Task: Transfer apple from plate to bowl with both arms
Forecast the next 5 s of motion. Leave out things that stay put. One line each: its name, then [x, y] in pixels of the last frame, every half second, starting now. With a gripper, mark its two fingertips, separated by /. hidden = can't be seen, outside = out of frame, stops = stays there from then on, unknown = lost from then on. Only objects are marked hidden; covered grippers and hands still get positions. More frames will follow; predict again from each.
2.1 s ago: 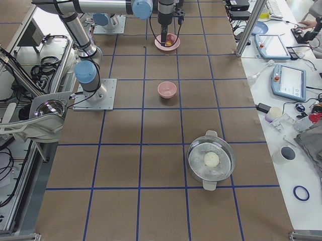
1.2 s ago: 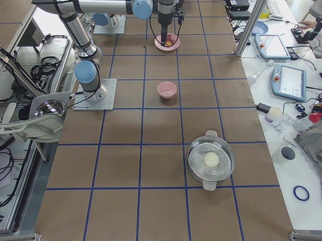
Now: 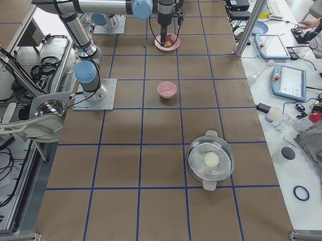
red-yellow apple: [169, 42] [169, 42] [169, 42] [169, 42] hidden hidden hidden [176, 38] stops
small pink bowl: [167, 90] [167, 90] [167, 90] [167, 90] [167, 90] [167, 90] [167, 90] [167, 90] [167, 88] [167, 86] [167, 78]
robot's left gripper: [171, 1]/[173, 8] [169, 21]/[171, 28] [171, 33]/[170, 40] [171, 37]/[169, 44] [171, 37]/[170, 43] [176, 32]/[177, 37] [177, 32]/[179, 37] [175, 35]/[178, 39] stops
robot's right gripper: [163, 36]/[163, 46] [164, 36]/[163, 46] [164, 37]/[163, 47] [164, 37]/[163, 47] [167, 41]/[165, 51] [172, 63]/[171, 74] [170, 79]/[170, 90] [168, 86]/[168, 97] [167, 88]/[167, 99] [164, 93]/[164, 96] [167, 87]/[167, 88]

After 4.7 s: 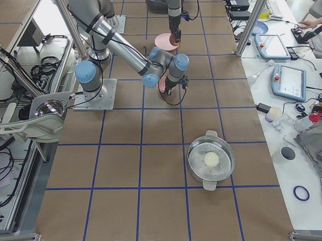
red-yellow apple: [175, 40] [175, 40] hidden hidden hidden hidden hidden [167, 61] stops
small pink bowl: [167, 85] [167, 74] [167, 68] [167, 65] [167, 63] stops
robot's left gripper: [174, 37]/[178, 42] [174, 37]/[178, 42] [174, 37]/[178, 42] [174, 37]/[177, 42] [173, 37]/[177, 42] [170, 43]/[174, 48] [165, 54]/[169, 59] [164, 56]/[169, 63] [169, 48]/[174, 55] [172, 25]/[176, 30] [162, 5]/[164, 11]
robot's right gripper: [165, 93]/[165, 93] [168, 83]/[168, 83] [166, 71]/[166, 72] [163, 65]/[163, 66] [169, 63]/[166, 70] [175, 71]/[172, 81] [175, 61]/[172, 72] [175, 59]/[171, 70] [176, 56]/[172, 66] [176, 46]/[173, 57] [173, 38]/[171, 48]

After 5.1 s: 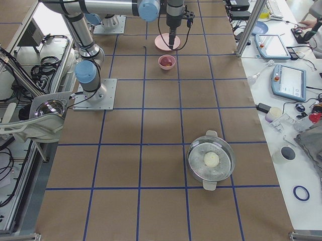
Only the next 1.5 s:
robot's left gripper: [161, 3]/[163, 9] outside outside outside

